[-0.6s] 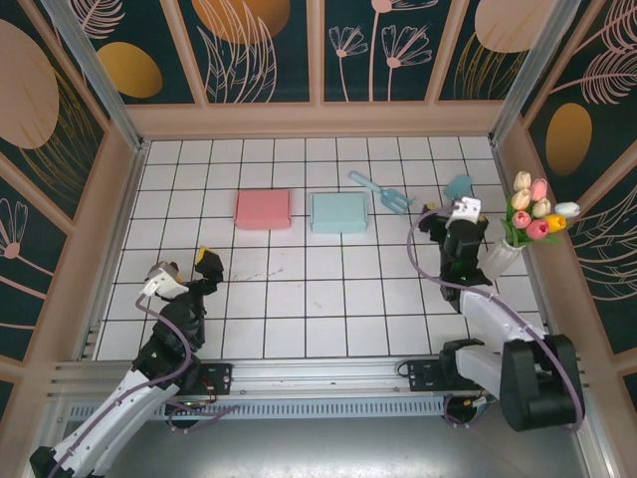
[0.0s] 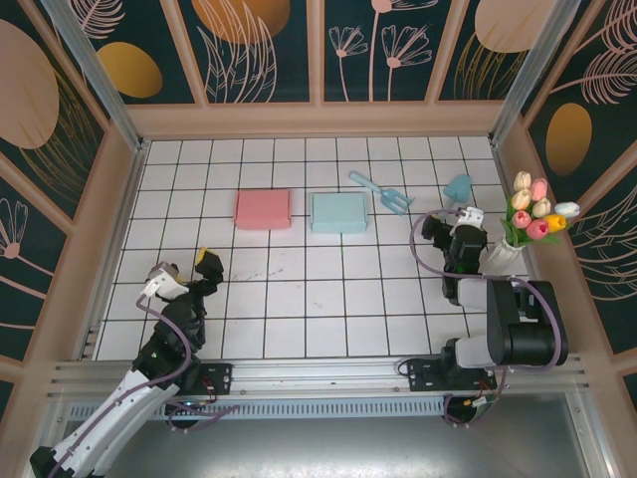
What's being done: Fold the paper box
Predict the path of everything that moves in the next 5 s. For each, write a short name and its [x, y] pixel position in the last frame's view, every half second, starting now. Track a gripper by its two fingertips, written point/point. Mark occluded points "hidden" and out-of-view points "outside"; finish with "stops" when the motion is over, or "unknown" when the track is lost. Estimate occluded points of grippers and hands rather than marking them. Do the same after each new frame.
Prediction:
robot's left gripper: [175, 264]/[204, 249] [175, 264]/[204, 249] [174, 266]/[202, 249] [169, 253]/[202, 237] [158, 243]/[195, 230] [162, 231]/[198, 221] [169, 224]/[205, 218] [165, 219]/[201, 212] stops

